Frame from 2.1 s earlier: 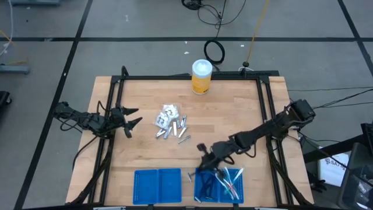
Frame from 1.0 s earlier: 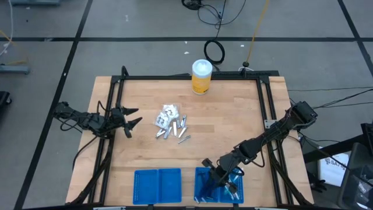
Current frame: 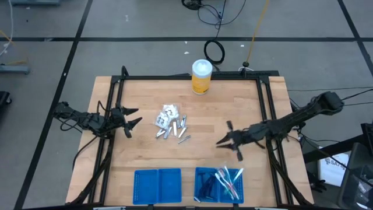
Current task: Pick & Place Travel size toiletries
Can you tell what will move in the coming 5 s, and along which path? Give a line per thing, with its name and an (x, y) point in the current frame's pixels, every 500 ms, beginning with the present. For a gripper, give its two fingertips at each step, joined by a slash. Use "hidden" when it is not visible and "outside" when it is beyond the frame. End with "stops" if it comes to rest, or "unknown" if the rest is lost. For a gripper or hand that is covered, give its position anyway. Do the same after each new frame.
robot's left gripper: (139, 109)/(143, 117) (139, 108)/(143, 117) (139, 108)/(142, 116) (140, 109)/(142, 115) (154, 125)/(158, 131) (155, 130)/(162, 135) (153, 127)/(160, 131) (155, 130)/(157, 130) (158, 134)/(159, 134) (166, 160)/(166, 162) (167, 174)/(168, 175)
robot's right gripper: (216, 146)/(215, 144) (230, 132)/(230, 131) stops

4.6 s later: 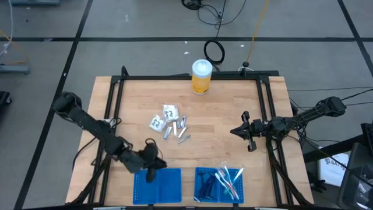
robot's left gripper: (167, 164)/(167, 165) (167, 174)/(167, 176) (167, 174)/(168, 179) (172, 152)/(174, 157) (163, 129)/(169, 133) (164, 128)/(172, 133) (163, 130)/(170, 135) (163, 133)/(169, 137) (165, 134)/(166, 135) (166, 140)/(167, 140) (170, 177)/(170, 178)

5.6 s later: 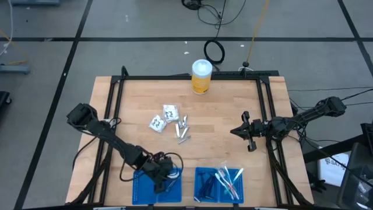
small silver tube: (178, 130) (178, 130) hidden hidden hidden hidden hidden hidden hidden (171, 175) (172, 175)
robot's left gripper: (170, 174)/(171, 178) (175, 166)/(176, 171) (183, 133)/(185, 136) (178, 125)/(181, 128) (173, 128)/(180, 133) (168, 131)/(172, 133) (173, 132)/(174, 133) (174, 137)/(175, 138) (170, 177)/(170, 178) (168, 174)/(169, 175) (170, 172)/(170, 174)

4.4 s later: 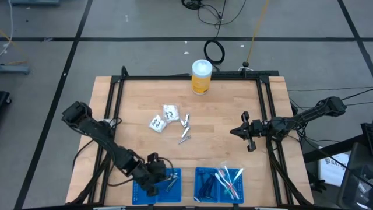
robot's left gripper: (167, 175)/(167, 176) (169, 172)/(170, 174) (170, 172)/(170, 175) (169, 173)/(170, 177) (170, 172)/(170, 176) (171, 171)/(172, 176) (179, 161)/(179, 168) (184, 136)/(187, 141) (185, 137)/(187, 142) (184, 140)/(186, 143) (185, 144)/(186, 145)

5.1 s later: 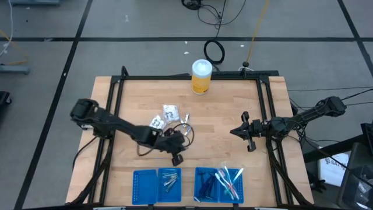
robot's left gripper: (185, 148)/(185, 149) (175, 175)/(175, 176) (174, 177)/(174, 180) (176, 173)/(176, 176) (176, 173)/(176, 176) (177, 174)/(177, 177) (186, 143)/(187, 147) (180, 113)/(186, 118) (186, 114)/(191, 118) (184, 117)/(188, 120) (187, 119)/(188, 120)

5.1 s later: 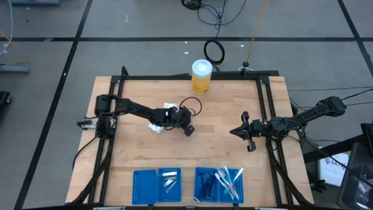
small silver tube: hidden (181, 122) (181, 122) (181, 122) hidden hidden hidden hidden hidden (171, 177) (172, 179)
small silver tube: hidden hidden (172, 178) (171, 188) (171, 189) stops
robot's left gripper: (188, 119)/(189, 120) (188, 145)/(188, 146) (172, 179)/(172, 181) (174, 175)/(174, 180) (185, 131)/(187, 135) (180, 121)/(186, 125) (174, 123)/(180, 127) (176, 126)/(176, 127) (177, 151)/(177, 151) (169, 177)/(169, 177) (170, 176)/(170, 178)

